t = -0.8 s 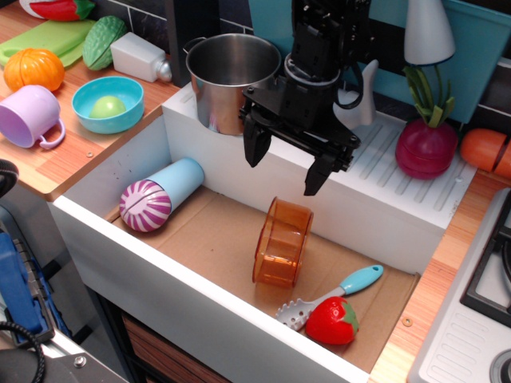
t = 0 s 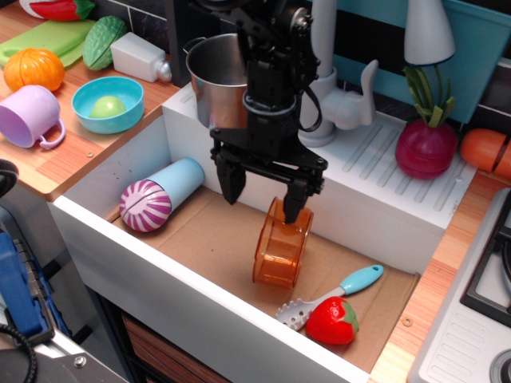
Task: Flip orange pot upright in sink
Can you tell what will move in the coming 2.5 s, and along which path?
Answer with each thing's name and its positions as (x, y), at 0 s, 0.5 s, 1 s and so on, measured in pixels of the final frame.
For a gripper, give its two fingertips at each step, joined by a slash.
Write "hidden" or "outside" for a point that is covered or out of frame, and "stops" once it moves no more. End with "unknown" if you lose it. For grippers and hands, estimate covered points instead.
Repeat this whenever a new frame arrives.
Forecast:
translucent orange pot: (283, 243) (283, 243) (288, 240) (301, 234) (276, 218) (279, 215)
black robot gripper: (232, 203)/(289, 222) (251, 207)/(306, 215) (269, 217)/(324, 223) (287, 234)/(327, 240) (279, 225)/(304, 234) (287, 223)/(307, 236)

